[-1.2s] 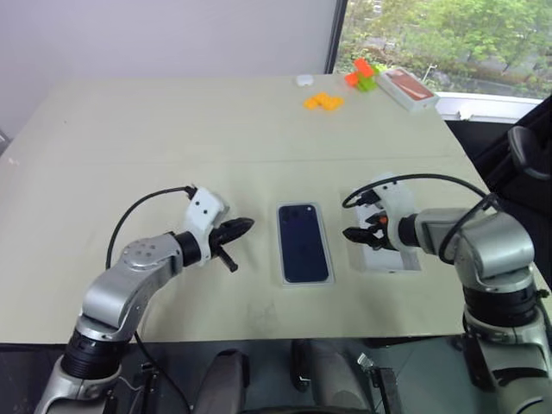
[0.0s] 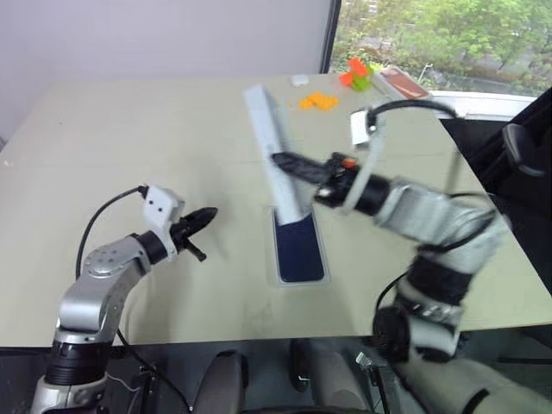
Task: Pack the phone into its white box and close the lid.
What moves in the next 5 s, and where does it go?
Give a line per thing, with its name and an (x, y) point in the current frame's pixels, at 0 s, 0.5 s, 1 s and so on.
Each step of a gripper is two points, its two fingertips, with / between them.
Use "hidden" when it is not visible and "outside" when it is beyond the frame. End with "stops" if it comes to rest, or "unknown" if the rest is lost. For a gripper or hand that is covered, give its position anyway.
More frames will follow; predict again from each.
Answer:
white box lid with blue phone picture: (278, 155) (247, 224) (256, 226) (284, 235) (284, 235) (284, 235) (298, 236) (304, 241) (306, 242) stops
left gripper: (217, 209)/(216, 212) (210, 208)/(209, 211) (241, 204)/(239, 208) (281, 214)/(279, 217) (230, 201)/(229, 204) (258, 232)/(256, 235) (270, 242)/(268, 246) (275, 248)/(273, 251) (279, 248)/(277, 252) (270, 247)/(268, 249) (284, 233)/(282, 236)
right gripper: (271, 156)/(274, 160) (237, 204)/(241, 207) (273, 185)/(285, 210) (312, 184)/(314, 187) (334, 198)/(346, 189) (319, 226)/(321, 229) (322, 226)/(323, 229) (327, 232)/(329, 235) (330, 235)/(332, 238) (335, 235)/(336, 238) (327, 253)/(329, 256)

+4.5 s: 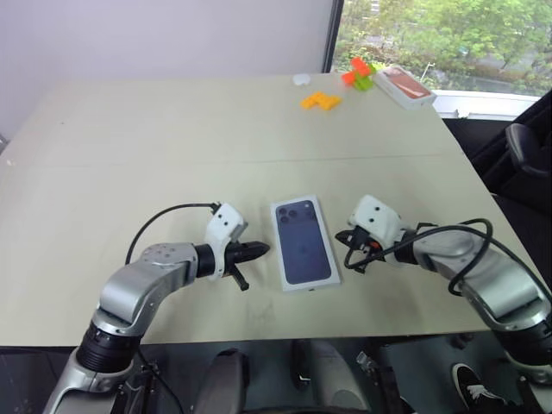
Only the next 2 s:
left gripper: (270, 247)/(268, 249) (284, 233)/(282, 236) (298, 220)/(297, 223) (247, 174)/(245, 178) (142, 211)/(141, 215)
right gripper: (335, 235)/(336, 238) (327, 253)/(329, 256) (320, 271)/(322, 273) (341, 216)/(342, 218) (375, 203)/(377, 205)

